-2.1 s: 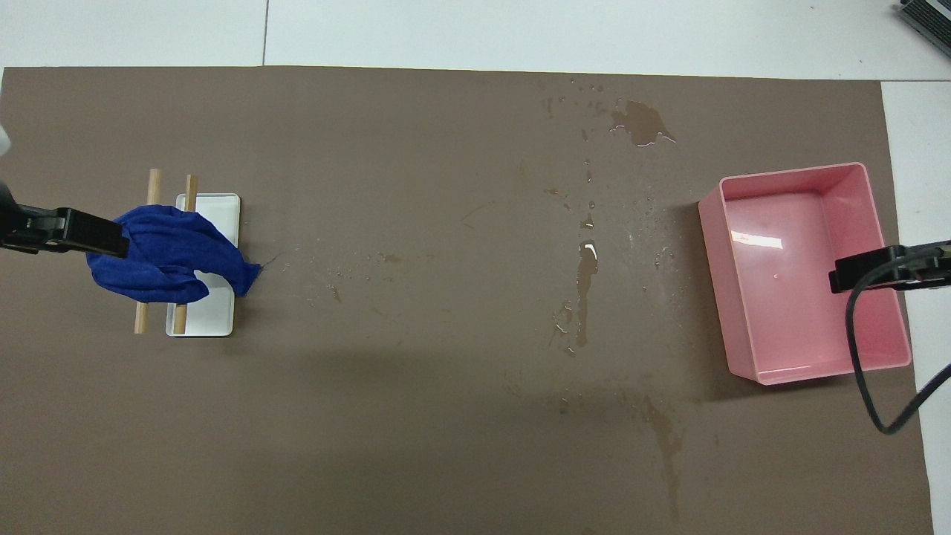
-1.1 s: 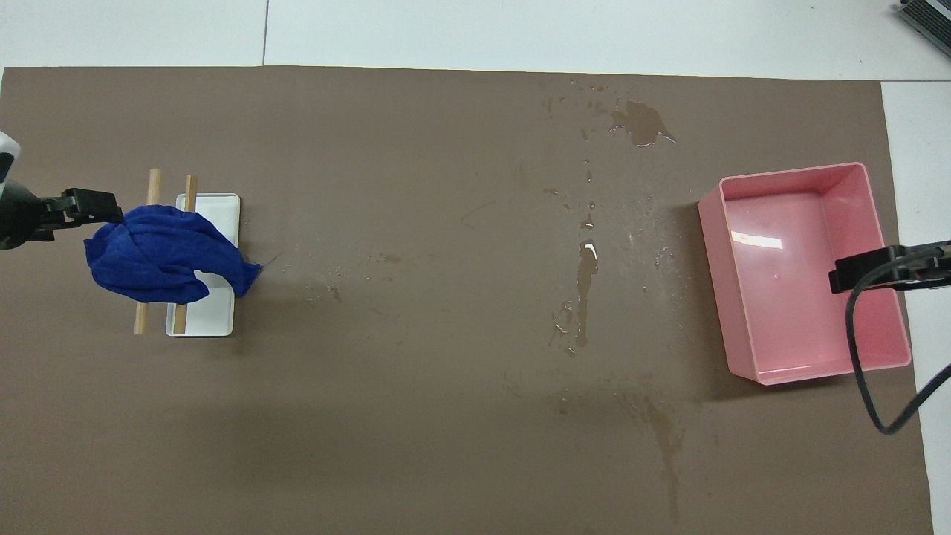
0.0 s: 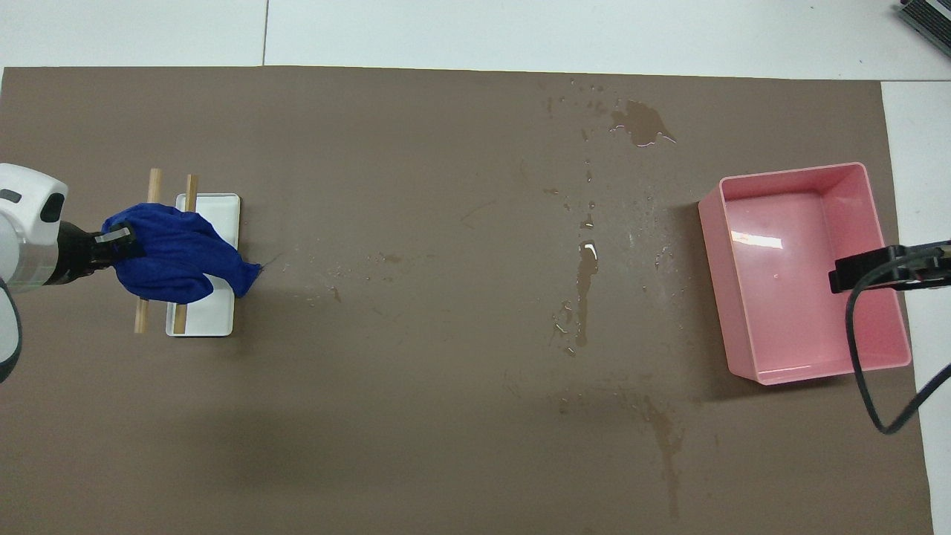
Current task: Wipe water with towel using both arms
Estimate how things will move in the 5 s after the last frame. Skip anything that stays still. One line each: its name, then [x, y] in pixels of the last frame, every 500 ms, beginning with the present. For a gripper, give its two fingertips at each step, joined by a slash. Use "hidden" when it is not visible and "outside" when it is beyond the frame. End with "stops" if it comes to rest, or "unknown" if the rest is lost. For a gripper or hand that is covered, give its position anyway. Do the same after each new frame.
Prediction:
blue towel: [177, 254] [189, 209] [298, 181] [406, 191] [462, 202] [498, 221] [528, 240] [530, 249] [535, 262] [556, 297] [581, 355]
robot's left gripper: [136, 248]/[122, 254] [149, 191]/[146, 201] [280, 160]/[280, 175] [406, 181]/[409, 197] [445, 195]/[448, 211] [463, 196]/[466, 212] [510, 228]/[512, 243] [523, 241]/[524, 257] [525, 245]/[527, 263] [469, 195]/[469, 267] [291, 150]/[266, 216]
robot's right gripper: [929, 279]/[839, 283] [929, 279]/[839, 283] [929, 279]/[839, 283] [915, 268]/[827, 272] [778, 248]/[732, 192] [623, 232]/[619, 149] [528, 252]/[527, 174] [519, 257]/[516, 210] [519, 250]/[518, 243] [541, 275]/[537, 269] [579, 328]/[574, 325]

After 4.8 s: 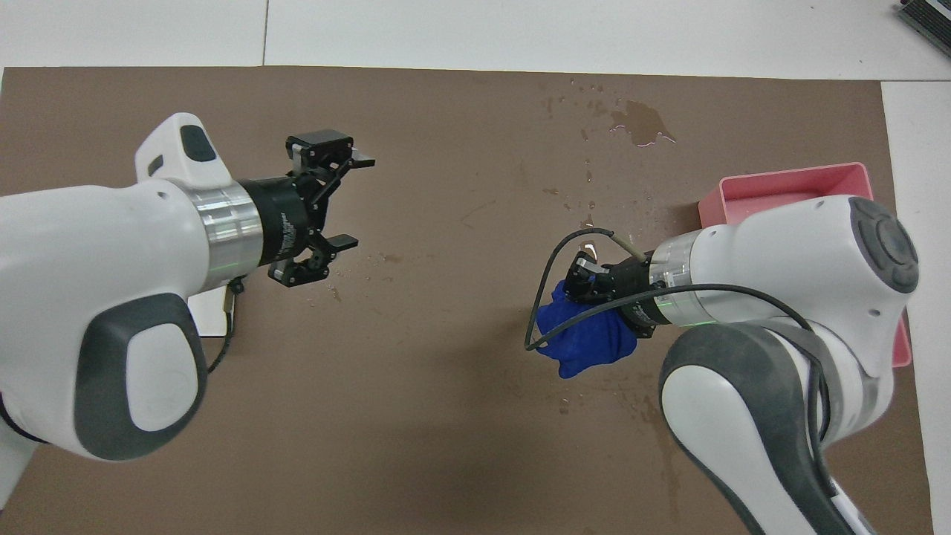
blue towel: [585, 333] [575, 383] [602, 350] [608, 330] [601, 325] [596, 294] [597, 243] [597, 214] [592, 210] [574, 226] [564, 248]
robot's left gripper: [363, 158]/[351, 233] [235, 174]/[178, 215] [156, 245]/[68, 244] [129, 248]/[43, 245] [127, 250]/[40, 244] stops
robot's right gripper: [568, 303]/[564, 299] [561, 362]/[556, 359] [594, 331]/[590, 328] [593, 314]/[588, 312] [590, 310]/[586, 309] [584, 283]/[580, 282] [588, 218]/[584, 217] [590, 182]/[586, 181] [572, 182]/[572, 182] [554, 193]/[554, 193] [531, 232]/[531, 232]

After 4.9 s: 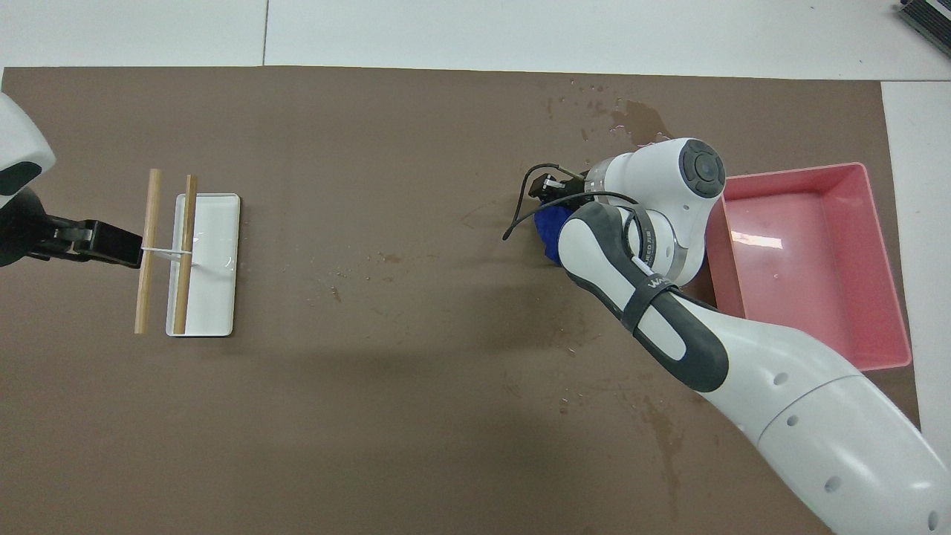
blue towel: [568, 232] [555, 290] [606, 299] [677, 304] [832, 294] [862, 279] [800, 286] [785, 291] stops
robot's right gripper: [538, 220]/[538, 220] [536, 265]/[536, 265] [581, 294]/[581, 294] [690, 281]/[690, 281] [892, 272]/[892, 272] [869, 261]/[864, 262] [920, 241]/[856, 249] [945, 213]/[862, 229] [928, 224]/[842, 237] [925, 252]/[839, 265] [911, 276]/[822, 291]

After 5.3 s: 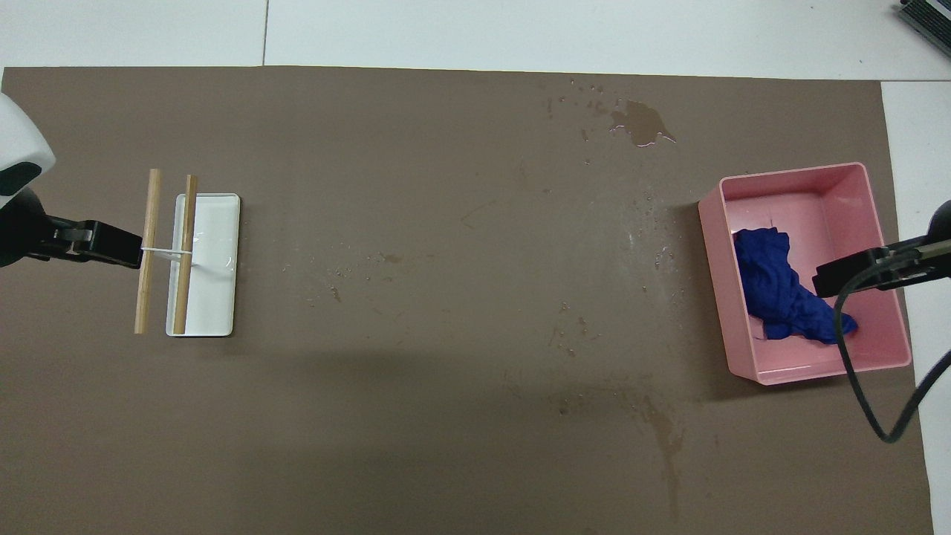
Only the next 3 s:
robot's right gripper: [910, 270]/[822, 286] [895, 256]/[808, 271] [905, 258]/[817, 273] [906, 258]/[819, 273] [906, 258]/[819, 273] [909, 258]/[822, 273] [900, 253]/[814, 267]

